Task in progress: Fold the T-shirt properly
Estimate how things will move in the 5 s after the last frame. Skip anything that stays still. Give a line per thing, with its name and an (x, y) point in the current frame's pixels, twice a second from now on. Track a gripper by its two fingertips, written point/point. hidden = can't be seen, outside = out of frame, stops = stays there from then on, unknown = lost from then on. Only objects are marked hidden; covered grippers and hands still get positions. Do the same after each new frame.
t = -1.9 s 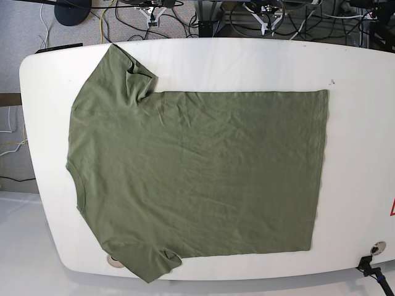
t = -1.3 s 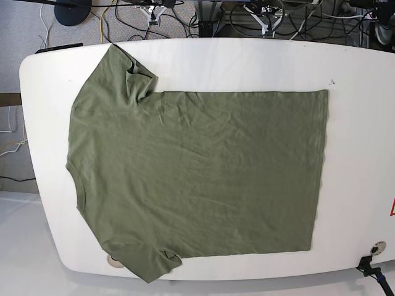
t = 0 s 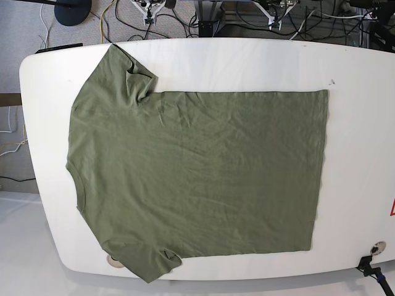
robot's left gripper: (272, 10)/(268, 10) outside outside (326, 14)/(306, 10) (344, 71)/(323, 72) (349, 100)/(332, 103) (353, 114)/(336, 117) (351, 114)/(334, 117) (351, 114)/(334, 117) (343, 99)/(327, 103) (328, 106)/(311, 110)
robot's right gripper: (156, 2)/(156, 2) outside outside outside (144, 51)/(118, 51) (104, 79)/(89, 71) (103, 72)/(94, 61) (115, 70)/(107, 59) (115, 65)/(114, 63) (121, 65)/(121, 65) (121, 65)/(121, 65)

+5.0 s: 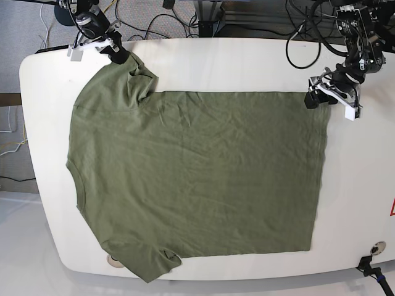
olive green T-shirt: (189, 168) (189, 168) (193, 160) (196, 155) (197, 154) (198, 155) (199, 162) (200, 165) stops
robot's left gripper: (328, 106)/(311, 110) (319, 106)/(318, 107) (319, 104)/(319, 104) (318, 58)/(317, 58) (329, 115)/(328, 115) (317, 140)/(316, 140) (319, 157)/(319, 157) (334, 163)/(334, 163) (342, 168)/(333, 171) (381, 167)/(360, 171) (359, 142)/(336, 138)
robot's right gripper: (121, 65)/(121, 65) (121, 65)/(121, 65) (122, 65)/(122, 65) (125, 30)/(125, 30) (110, 90)/(110, 90) (105, 126)/(104, 126) (105, 156)/(105, 156) (106, 168)/(106, 168) (109, 175)/(105, 172) (101, 143)/(80, 142) (97, 113)/(74, 116)

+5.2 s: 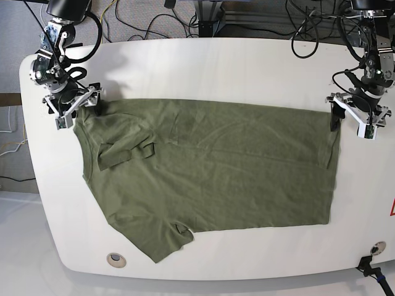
olive green T-shirt: (201, 168) (201, 168) (202, 168) (206, 149) (209, 129) (208, 114) stops
robot's left gripper: (358, 139)/(335, 135) (358, 138)/(335, 134) (343, 131)/(322, 129) (331, 128)/(330, 128) (340, 86)/(339, 86) (344, 72)/(330, 67) (378, 116)/(355, 111) (368, 168)/(348, 169) (354, 168)/(335, 172) (341, 172)/(328, 172) (333, 170)/(332, 170)
robot's right gripper: (98, 116)/(77, 117) (90, 116)/(88, 116) (95, 117)/(94, 117) (96, 109)/(95, 109) (91, 68)/(89, 68) (91, 58)/(87, 58) (95, 81)/(73, 85) (91, 119)/(69, 122) (92, 113)/(70, 116) (93, 146)/(72, 146) (114, 202)/(95, 202)

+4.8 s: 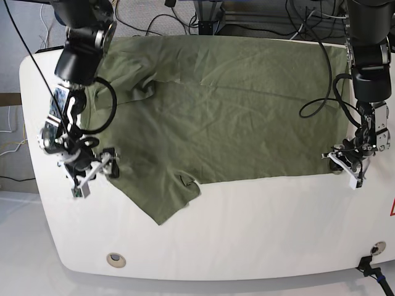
olive green T-shirt: (208, 114) (208, 114) (208, 114) (207, 116) (205, 115) (207, 102) (207, 89) (207, 84) stops
robot's left gripper: (337, 172)/(333, 172) (331, 169)/(331, 169) (331, 169)/(330, 169) (331, 171)/(331, 171) (338, 177)/(338, 177) (344, 158)/(343, 158) (350, 132)/(349, 132) (368, 123)/(353, 119) (376, 148)/(359, 146) (373, 147)/(357, 145) (368, 148)/(352, 144)
robot's right gripper: (114, 184)/(95, 185) (122, 202)/(104, 200) (134, 192)/(117, 190) (130, 191)/(129, 191) (118, 181)/(118, 181) (107, 154)/(106, 154) (105, 121)/(105, 121) (116, 116)/(91, 126) (135, 141)/(112, 147) (141, 140)/(140, 140) (150, 116)/(150, 117)

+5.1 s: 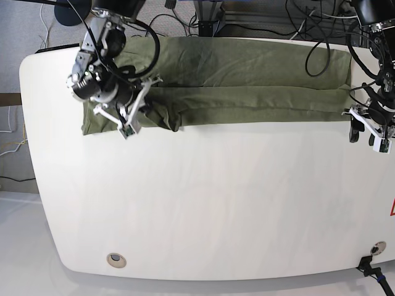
olive green T-shirt: (209, 82) (209, 81) (209, 81) (209, 81) (209, 81) (209, 106) (208, 121) (208, 123) stops
robot's left gripper: (369, 147)/(352, 144) (366, 147)/(349, 144) (366, 146)/(349, 144) (358, 145)/(341, 142) (329, 117)/(329, 117) (321, 113)/(321, 113) (311, 132)/(311, 132) (356, 153)/(339, 152) (368, 139)/(350, 139) (344, 130)/(327, 129) (328, 131)/(327, 130)
robot's right gripper: (152, 105)/(151, 105) (157, 68)/(157, 69) (172, 29)/(157, 48) (156, 91)/(141, 107) (147, 81)/(147, 82) (140, 94)/(139, 94) (135, 121)/(135, 121) (138, 121)/(138, 121) stops

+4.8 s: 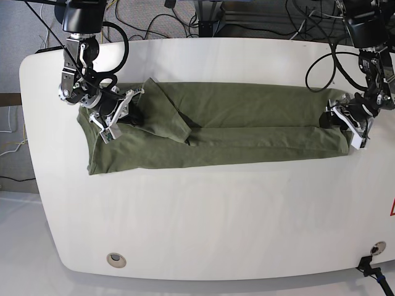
olive green T-shirt: (207, 125) (206, 126) (183, 126) (180, 126) (177, 126) (177, 126) (178, 126) (180, 126) stops
robot's left gripper: (337, 131)/(322, 129) (322, 141)/(321, 141) (265, 141)/(264, 141) (224, 138)/(222, 137) (213, 146)/(204, 138) (252, 137)/(248, 134) (230, 144)/(226, 141) (192, 162)/(188, 158) (250, 149)/(246, 145) (207, 133)/(199, 121) (194, 158)/(182, 144)
robot's right gripper: (140, 121)/(140, 121) (140, 121)/(140, 121) (142, 121)/(141, 121) (144, 121)/(144, 121) (145, 121)/(144, 121) (147, 120)/(146, 121) (148, 120)/(147, 120) (148, 120)/(148, 121) stops

